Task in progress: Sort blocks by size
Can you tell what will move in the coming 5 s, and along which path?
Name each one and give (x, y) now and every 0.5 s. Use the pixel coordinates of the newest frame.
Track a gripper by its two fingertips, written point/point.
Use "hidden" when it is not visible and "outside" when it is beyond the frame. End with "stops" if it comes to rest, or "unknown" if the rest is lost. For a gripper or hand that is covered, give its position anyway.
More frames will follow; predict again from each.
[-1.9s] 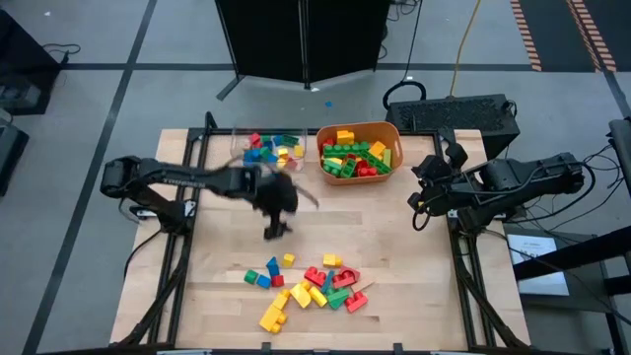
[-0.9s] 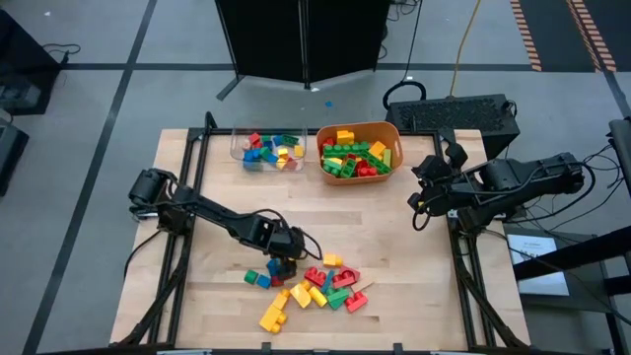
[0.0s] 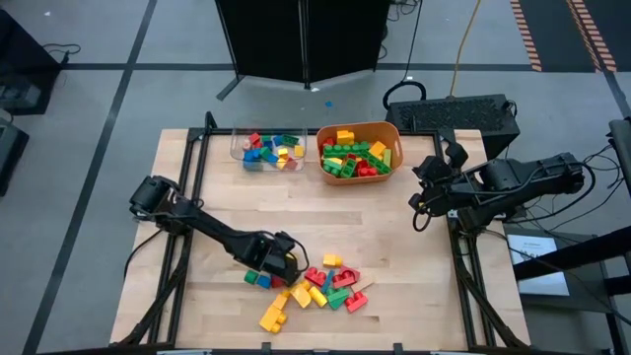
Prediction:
small yellow cube: (288, 259) (289, 258) hidden hidden hidden hidden hidden hidden (264, 163) stops
robot's left gripper: (281, 254)/(294, 268) (282, 254)/(296, 265) (286, 254)/(291, 258) (290, 224)/(296, 228) (270, 150)/(277, 153) (261, 143)/(273, 154) (284, 208)/(285, 224) (281, 244)/(282, 262) (271, 245)/(278, 260) (271, 251)/(278, 266) (269, 257)/(276, 268)

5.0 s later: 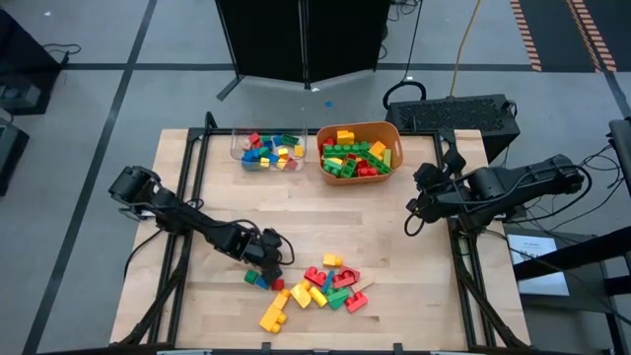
small blue cube: (263, 282) (263, 282) (263, 282) (263, 282) (263, 282) (263, 282) hidden hidden hidden (251, 284) (245, 287)
small red cube: (277, 285) (277, 285) (277, 285) (277, 285) (277, 285) (277, 285) (277, 286) (276, 287) (276, 287) hidden (256, 293)
robot's left gripper: (269, 257)/(276, 268) (274, 255)/(276, 258) (291, 203)/(293, 206) (272, 133)/(276, 136) (284, 153)/(292, 164) (285, 243)/(284, 261) (280, 263)/(280, 281) (273, 262)/(275, 280) (269, 264)/(272, 281) (268, 266)/(271, 279) (268, 265)/(269, 273)

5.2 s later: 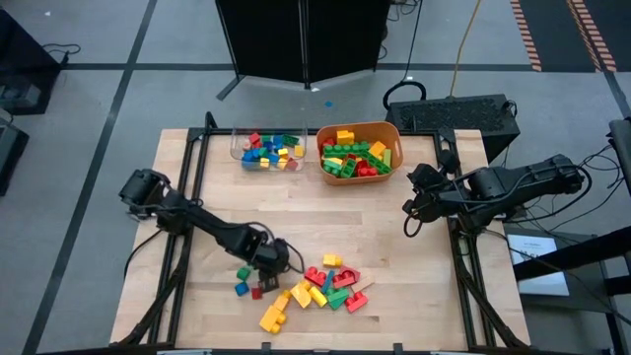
small blue cube: hidden hidden (273, 137) (271, 132) hidden (263, 152) stops
robot's left gripper: (273, 261)/(275, 269) (291, 199)/(295, 205) (265, 133)/(271, 138) (265, 133)/(274, 143) (264, 178)/(269, 192) (247, 244)/(259, 257) (233, 265)/(248, 273) (233, 271)/(247, 281) (244, 276)/(248, 281) (260, 247)/(265, 252) (270, 159)/(276, 162)

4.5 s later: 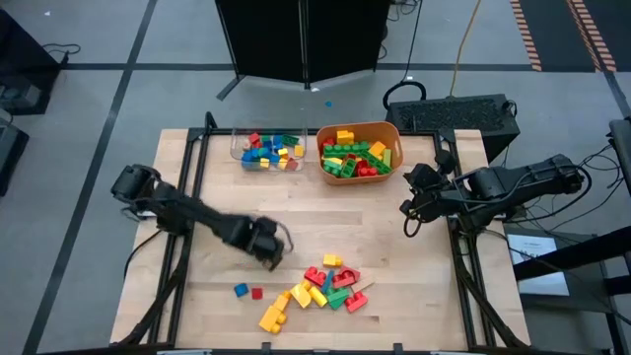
robot's left gripper: (260, 247)/(265, 252) (270, 159)/(276, 162) (262, 130)/(274, 138) (260, 192)/(270, 204) (249, 254)/(251, 276) (234, 280)/(242, 299) (237, 281)/(246, 300) (236, 282)/(242, 295) (241, 275)/(244, 282) (261, 224)/(267, 229) (279, 135)/(285, 137)

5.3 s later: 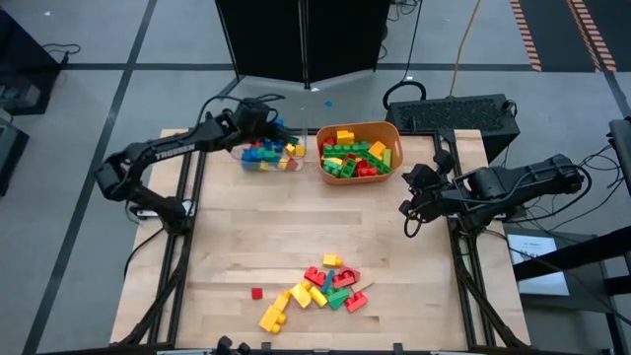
small blue cube: (279, 123) (288, 153) (288, 153) (288, 153) (288, 153) (288, 153) hidden hidden (288, 153) hidden (289, 154)
small red cube: (256, 293) (256, 293) (256, 293) (256, 293) (256, 293) hidden hidden hidden hidden hidden (278, 153)
robot's left gripper: (276, 126)/(284, 129) (282, 158)/(290, 164) (270, 241)/(273, 254) (257, 276)/(262, 291) (254, 286)/(259, 301) (254, 286)/(258, 298) (270, 262)/(273, 269) (293, 169)/(298, 175) (279, 130)/(285, 135) (286, 146)/(297, 157) (308, 231)/(304, 251)

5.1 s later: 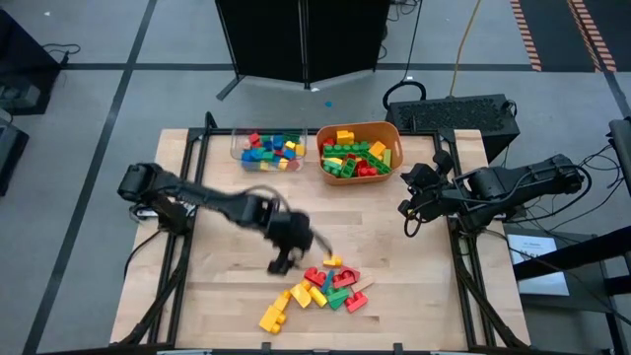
large yellow brick: (301, 294) (301, 294) (300, 294) (300, 294) (297, 287) (294, 277) (293, 265) (315, 244) (340, 226) stops
red studded brick: (314, 276) (314, 276) (315, 276) (315, 276) (317, 274) (319, 270) (320, 265) (322, 260) stops
robot's left gripper: (307, 246)/(300, 267) (310, 269)/(298, 289) (313, 281)/(300, 301) (312, 286)/(299, 305) (316, 283)/(304, 301) (308, 261)/(304, 281) (307, 253)/(306, 266) (323, 226)/(322, 237) (338, 190)/(339, 202) (342, 204)/(345, 220) (338, 208)/(343, 223)

